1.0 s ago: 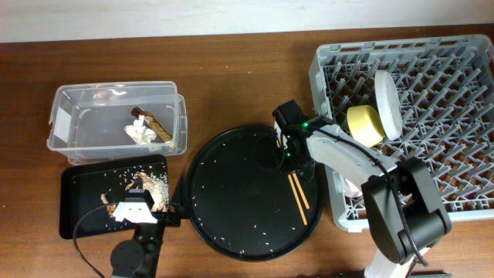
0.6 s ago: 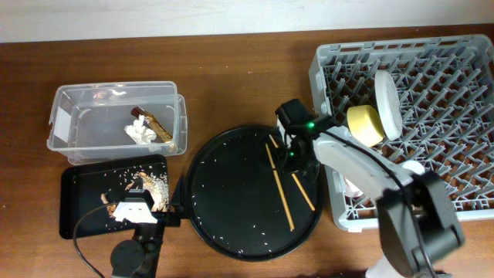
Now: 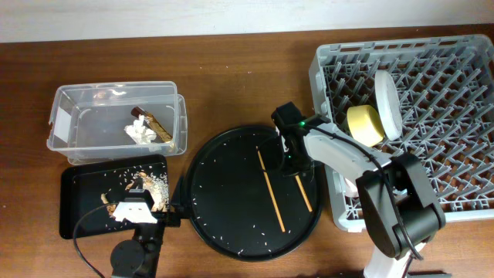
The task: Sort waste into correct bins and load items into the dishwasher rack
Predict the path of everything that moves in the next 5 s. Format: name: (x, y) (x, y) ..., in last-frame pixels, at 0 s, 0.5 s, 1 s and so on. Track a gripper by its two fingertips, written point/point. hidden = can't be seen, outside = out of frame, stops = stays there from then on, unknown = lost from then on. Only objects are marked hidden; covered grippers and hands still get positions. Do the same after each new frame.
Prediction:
first wooden chopstick: (296, 171) (319, 129) (337, 114) (337, 118) (337, 122) stops
second wooden chopstick: (270, 189) (270, 189) (287, 171) (317, 138) (348, 104) (345, 106) (337, 126) stops
robot's right gripper: (292, 170)/(293, 170) (338, 111)/(338, 111) (301, 129)/(315, 124) (270, 188)/(272, 188) (354, 106)/(354, 106) (346, 102)/(353, 102) (310, 155)/(353, 126) (323, 190)/(365, 160) (343, 176)/(383, 168) (340, 171)/(379, 163) (340, 171)/(379, 163)

